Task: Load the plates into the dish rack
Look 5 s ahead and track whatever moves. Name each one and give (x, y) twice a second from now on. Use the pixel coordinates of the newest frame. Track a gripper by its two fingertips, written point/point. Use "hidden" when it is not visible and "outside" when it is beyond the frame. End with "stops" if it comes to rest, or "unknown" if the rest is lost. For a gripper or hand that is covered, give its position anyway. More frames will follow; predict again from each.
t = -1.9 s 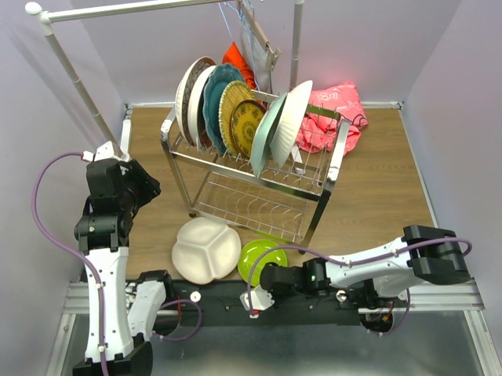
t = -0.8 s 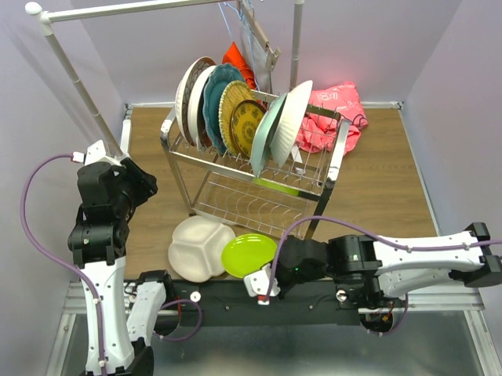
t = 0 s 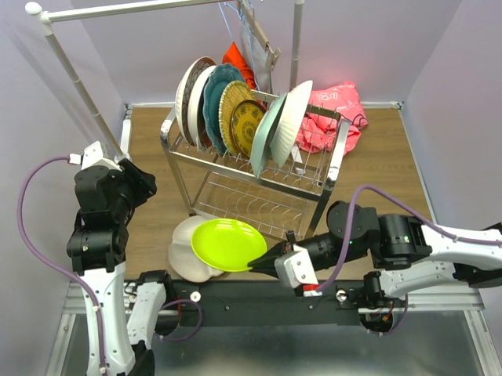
lime green plate: (229, 245) (220, 220) (236, 177) (274, 117) (320, 76) (369, 66) (357, 75) (343, 89) (327, 105) (317, 113) (310, 120)
robot's left gripper: (140, 183)/(153, 176) (141, 183)/(154, 175) (141, 181)/(154, 173) (143, 178)/(156, 170) (145, 177)/(158, 169) (148, 175)/(160, 168) stops
robot's right gripper: (249, 268)/(248, 267) (244, 249)/(243, 248) (259, 213)/(259, 212) (279, 157)/(279, 156) (331, 88)/(331, 87) (372, 73)/(372, 73) (371, 68)/(371, 68) (365, 78)/(365, 78) (343, 91)/(343, 92) (334, 92)/(334, 92) (323, 101)/(323, 101)

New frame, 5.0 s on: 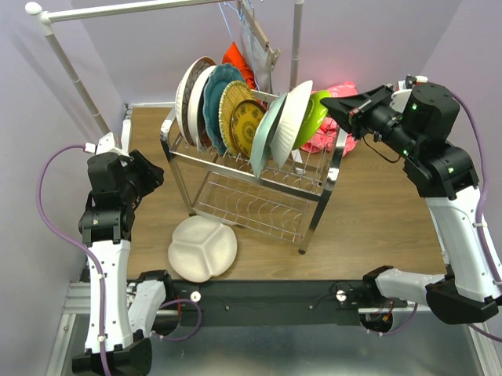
lime green plate: (310, 121) (308, 126) (305, 131) (306, 130) (307, 132) (301, 141) (293, 144) stops
robot's left gripper: (150, 176)/(162, 169) (150, 176)/(162, 169) (150, 176)/(162, 169) (150, 175)/(162, 168) (149, 175)/(162, 168) (150, 176)/(162, 169) (148, 176)/(161, 169) (145, 169)/(161, 162) (162, 203)/(177, 195) (159, 187)/(174, 180) (155, 187)/(171, 180)
robot's right gripper: (323, 101)/(323, 102) (323, 106)/(323, 106) (319, 111)/(319, 111) (323, 105)/(323, 106) (321, 113)/(321, 113) (317, 107)/(321, 119) (312, 101)/(317, 113) (326, 135)/(354, 115) (345, 147)/(377, 125) (338, 235)/(341, 197) (327, 250)/(316, 215)

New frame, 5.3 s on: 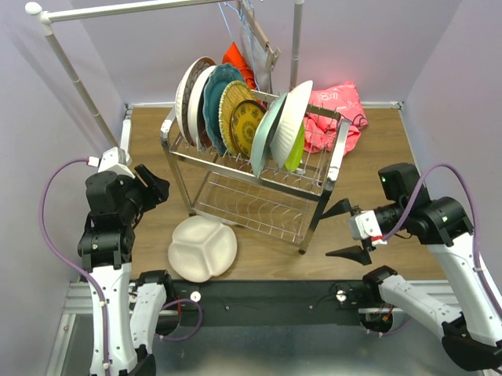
robot's left gripper: (152, 189)/(168, 182) (154, 191)/(169, 184) (155, 192)/(170, 185) (155, 192)/(170, 184) (154, 189)/(169, 181) (153, 189)/(168, 181) (152, 187)/(167, 180) (143, 182)/(160, 174) (135, 181)/(153, 173) (132, 183)/(151, 175) (131, 184)/(150, 176)
robot's right gripper: (326, 254)/(314, 220) (328, 261)/(318, 229) (330, 265)/(320, 234) (327, 245)/(323, 208) (311, 185)/(310, 152) (269, 202)/(266, 163) (230, 255)/(225, 213) (233, 278)/(218, 245) (238, 280)/(220, 255) (244, 281)/(229, 261) (235, 276)/(224, 262)

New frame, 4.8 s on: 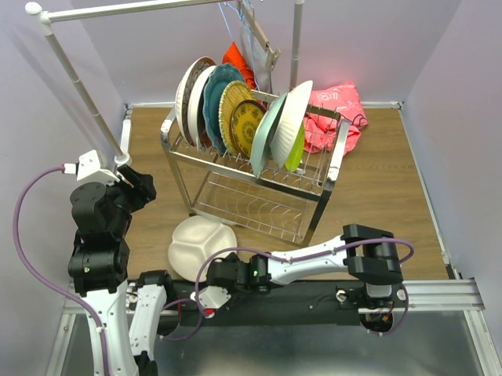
cream divided plate: (202, 248) (202, 248) (207, 249) (220, 263) (217, 266) (211, 265) (206, 255) (192, 222) (191, 222) (207, 238) (219, 227)
robot's left gripper: (131, 183)/(150, 175) (131, 185)/(150, 177) (131, 189)/(150, 181) (131, 188)/(150, 180) (132, 186)/(151, 178) (127, 183)/(146, 175) (72, 152)/(95, 138) (74, 150)/(93, 135) (88, 168)/(105, 152) (117, 173)/(133, 159) (132, 180)/(147, 168)
robot's right gripper: (239, 279)/(226, 262) (230, 271)/(225, 264) (229, 269)/(228, 267) (246, 281)/(244, 279) (250, 291)/(248, 289) (242, 284)/(240, 281) (241, 278)/(240, 275) (227, 256)/(226, 252) (223, 256)/(221, 252) (232, 238)/(231, 235) (231, 226)/(230, 224)

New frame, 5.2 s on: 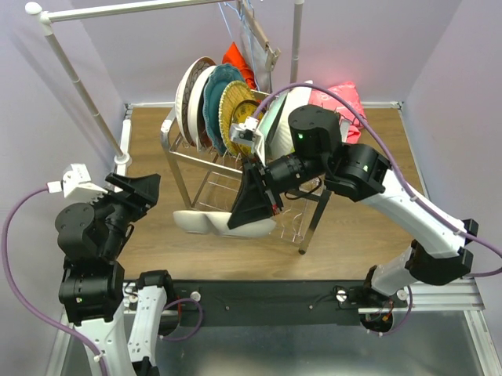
cream divided plate: (224, 223) (217, 203) (230, 160) (245, 143) (256, 129) (273, 119) (293, 118) (314, 116) (320, 105) (319, 70) (338, 49)
robot's left gripper: (144, 184)/(158, 174) (146, 181)/(160, 172) (145, 177)/(160, 167) (148, 172)/(162, 163) (163, 168)/(177, 165) (165, 168)/(178, 165) (165, 169)/(179, 167) (168, 171)/(181, 170) (170, 172)/(183, 171) (173, 174)/(186, 173) (176, 175)/(189, 173)
robot's right gripper: (228, 224)/(228, 223) (219, 195)/(219, 194) (238, 150)/(238, 149) (263, 125)/(262, 125) (281, 116)/(279, 116) (305, 102)/(303, 101) (336, 105)/(334, 103) (363, 114)/(360, 112) (369, 116)/(367, 114) (350, 72)/(349, 71) (363, 28)/(362, 27)

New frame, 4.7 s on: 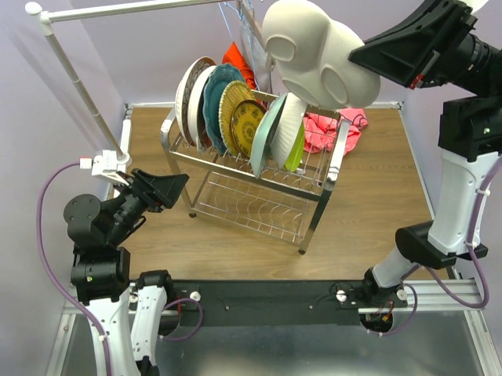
cream divided plate: (320, 54) (350, 46) (379, 37) (391, 40) (396, 48) (400, 58) (400, 70) (392, 78) (365, 89) (346, 107) (347, 107)
robot's left gripper: (174, 175)/(187, 173) (177, 175)/(190, 174) (182, 177)/(194, 175) stops
robot's right gripper: (351, 52)/(350, 51) (375, 18)/(374, 18) (402, 12)/(402, 12) (415, 12)/(415, 13) (429, 11)/(428, 13) (436, 20)/(435, 22) (444, 27)/(442, 30) (438, 34)/(436, 37) (400, 45)/(398, 48) (368, 60)/(368, 63) (369, 63)/(368, 65)

